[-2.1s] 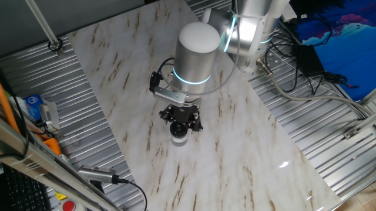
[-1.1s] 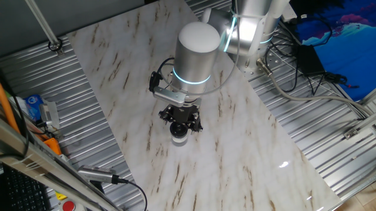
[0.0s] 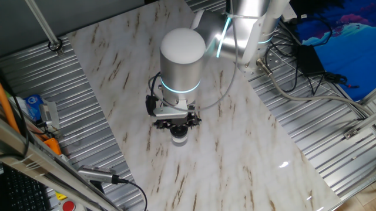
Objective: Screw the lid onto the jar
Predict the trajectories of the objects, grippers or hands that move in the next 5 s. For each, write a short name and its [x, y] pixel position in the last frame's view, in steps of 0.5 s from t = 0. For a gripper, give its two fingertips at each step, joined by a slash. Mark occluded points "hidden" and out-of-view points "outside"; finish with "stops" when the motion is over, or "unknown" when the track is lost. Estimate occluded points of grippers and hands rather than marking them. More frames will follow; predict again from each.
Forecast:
gripper: [191, 126]/[164, 130] [191, 126]/[164, 131] [191, 125]/[164, 132] [191, 123]/[165, 133] [191, 124]/[165, 134] [190, 124]/[165, 135] [190, 124]/[164, 135] [190, 124]/[165, 135] [191, 124]/[167, 134] [189, 125]/[170, 134] [187, 127]/[173, 133]

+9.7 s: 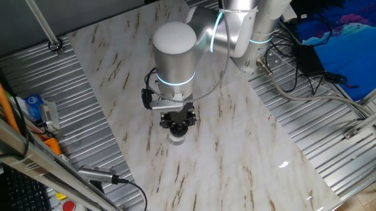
gripper: [187, 128]/[171, 130] [187, 128]/[171, 130] [186, 128]/[171, 130] [187, 128]/[171, 131] [187, 128]/[171, 131] [188, 128]/[168, 133] [192, 126]/[165, 131] [191, 122]/[164, 128] [188, 118]/[160, 124] [185, 117]/[157, 123] [184, 117]/[156, 123]

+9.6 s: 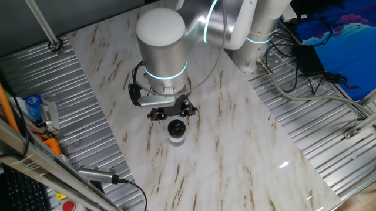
gripper: [188, 117]/[160, 121] [188, 117]/[160, 121] [190, 117]/[162, 121] [190, 122]/[162, 126] [193, 122]/[165, 126] [191, 123]/[163, 127] stops

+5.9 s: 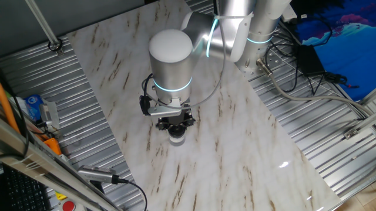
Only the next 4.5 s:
gripper: [187, 128]/[166, 131] [185, 129]/[168, 130] [185, 130]/[168, 130] [185, 131]/[168, 129] [185, 131]/[168, 128] [184, 132]/[168, 127] [183, 133]/[169, 126] [182, 132]/[167, 125] [182, 132]/[167, 125] [185, 131]/[161, 123]

